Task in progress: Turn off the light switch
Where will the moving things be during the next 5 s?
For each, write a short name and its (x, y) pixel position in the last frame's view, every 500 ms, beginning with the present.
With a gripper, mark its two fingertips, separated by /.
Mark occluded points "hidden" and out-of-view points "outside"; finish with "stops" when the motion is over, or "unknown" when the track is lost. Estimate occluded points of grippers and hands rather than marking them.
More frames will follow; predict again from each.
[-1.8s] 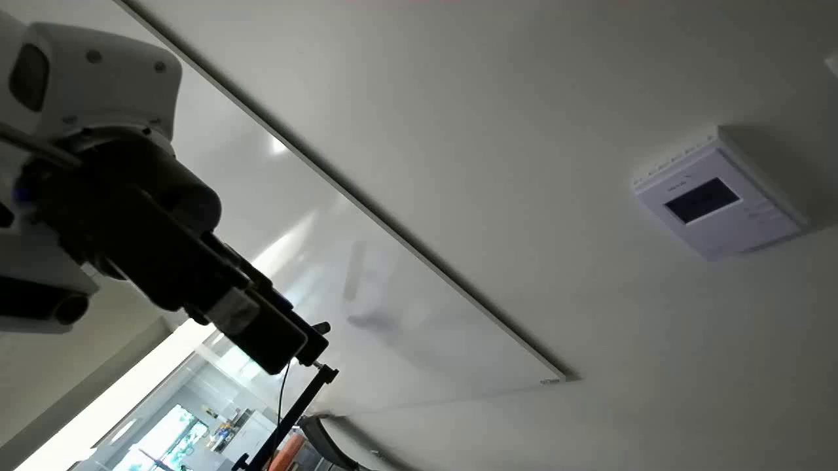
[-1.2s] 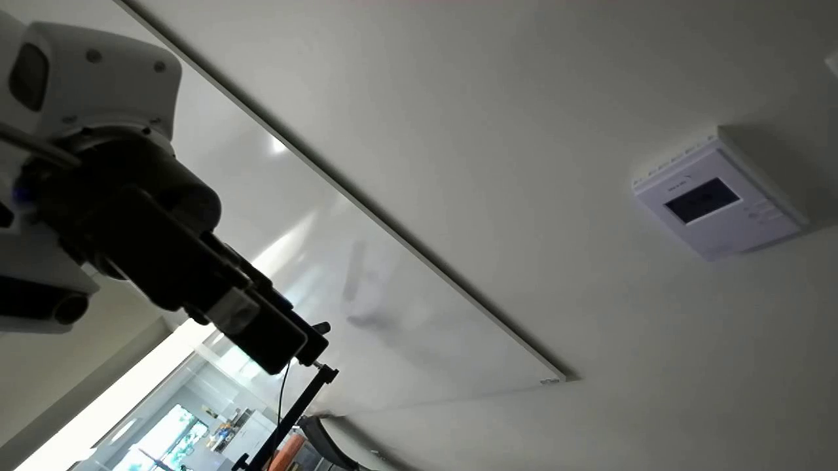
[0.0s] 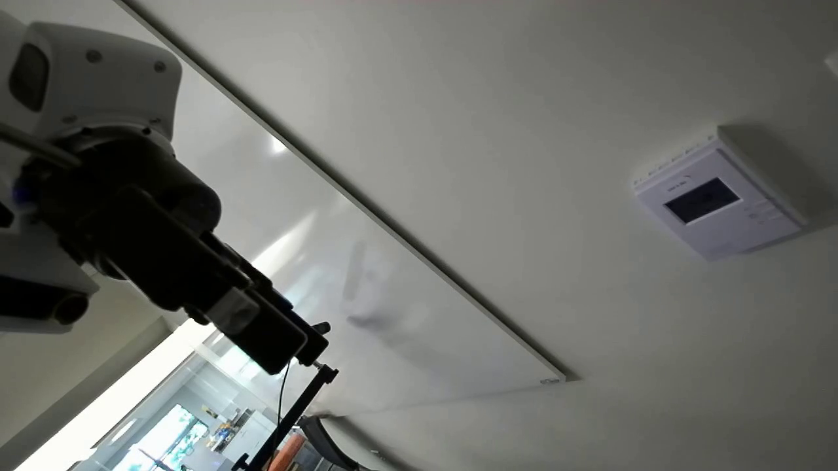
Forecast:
gripper: (294, 357)/(318, 356) (294, 357)/(318, 356) (294, 357)/(318, 356) (383, 393)/(378, 373) outside/(468, 424) outside/(499, 429) outside/(544, 454) outside/(574, 465) (620, 465)/(612, 458) (689, 434)/(688, 433) (778, 442)/(777, 441)

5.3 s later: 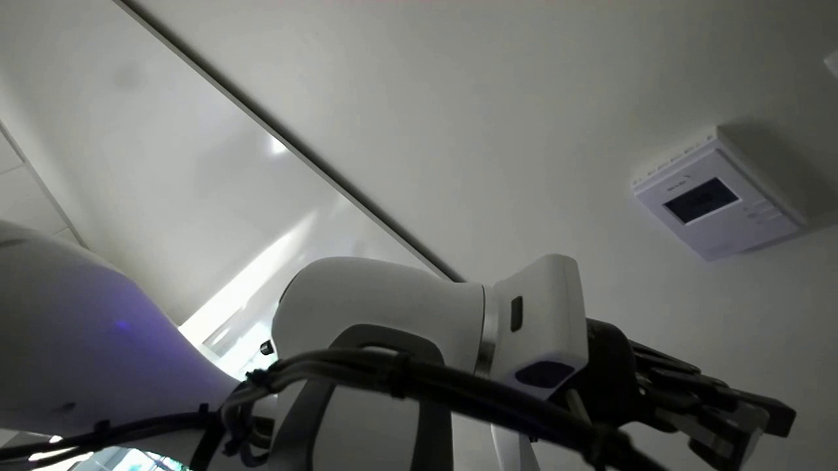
gripper: (782, 417)/(781, 416) (780, 332)/(779, 332) (775, 252)/(775, 251) (834, 267)/(833, 266) (835, 255)/(834, 255) (817, 237)/(816, 236) outside outside outside outside outside

